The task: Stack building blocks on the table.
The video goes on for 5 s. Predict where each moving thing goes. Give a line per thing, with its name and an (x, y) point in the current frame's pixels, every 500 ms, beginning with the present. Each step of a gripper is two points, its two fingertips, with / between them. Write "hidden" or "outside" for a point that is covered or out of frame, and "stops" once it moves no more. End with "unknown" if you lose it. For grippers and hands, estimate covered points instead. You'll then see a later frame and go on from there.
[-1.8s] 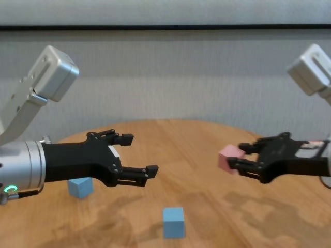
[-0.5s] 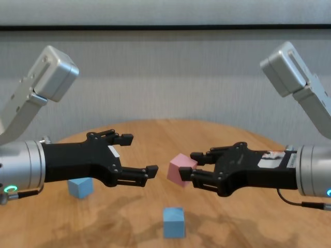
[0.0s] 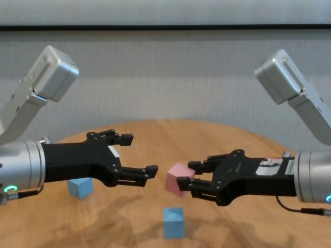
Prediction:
pink cube: (180, 180) (175, 193) (174, 197) (180, 206) (180, 207) (180, 206) (178, 205) (176, 206) stops
robot's right gripper: (177, 184)/(186, 173) (173, 195)/(182, 183) (174, 203)/(182, 191) (178, 212)/(186, 199) (179, 210)/(187, 197) (178, 210)/(186, 197) (176, 210)/(184, 197) (174, 211)/(181, 198) (172, 210)/(180, 197) (171, 209)/(179, 196) (168, 211)/(179, 193)

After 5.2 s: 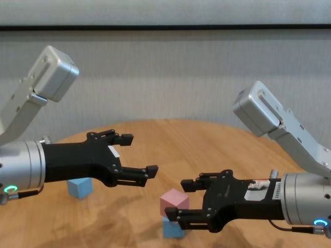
robot's left gripper: (133, 135)/(156, 163) (133, 135)/(156, 163) (133, 135)/(156, 163) (133, 135)/(156, 163) (128, 128)/(152, 155) (117, 125)/(141, 150) (108, 133)/(131, 157) (93, 132)/(116, 155) (81, 134)/(105, 158) (73, 135)/(98, 160) (66, 137)/(93, 159)
robot's right gripper: (167, 211)/(181, 189) (171, 196)/(192, 166) (195, 180)/(219, 151) (208, 181)/(232, 153) stops

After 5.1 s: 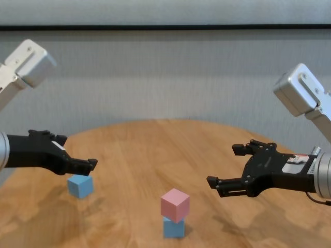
robot's left gripper: (64, 138)/(92, 160) (55, 148)/(84, 169) (53, 155)/(83, 175) (58, 161)/(88, 180) (65, 164)/(94, 183) (70, 166)/(98, 186) (69, 167)/(97, 187) (68, 168)/(96, 187) (69, 168)/(97, 186) (67, 168)/(96, 186) (67, 171)/(94, 188)

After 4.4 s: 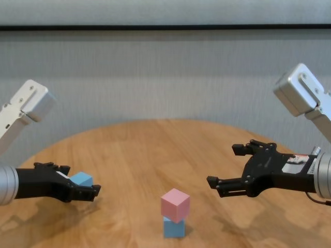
blue cube: (80, 185) (81, 185) (81, 185) (82, 180) (87, 158) (96, 148) (112, 154) (128, 160) (140, 167) (151, 167) (162, 172)
robot's left gripper: (68, 168)/(96, 186) (67, 170)/(94, 188) (71, 174)/(92, 188) (76, 175)/(89, 184) (80, 159)/(91, 166) (92, 138)/(103, 147) (108, 143)/(118, 153) (125, 148)/(135, 160) (138, 154)/(147, 166) (148, 152)/(157, 166) (161, 157)/(169, 171)

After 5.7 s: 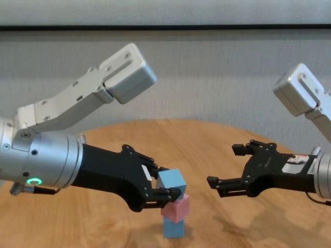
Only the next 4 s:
blue cube: (171, 186) (177, 183) (178, 184) (177, 185) (176, 188) stops
robot's left gripper: (171, 169)/(179, 184) (177, 169)/(185, 184) (178, 171)/(186, 187) (177, 171)/(185, 187) (175, 167)/(187, 189) (171, 144)/(191, 176) (155, 114)/(181, 142) (138, 107)/(164, 129) (137, 107)/(164, 128)

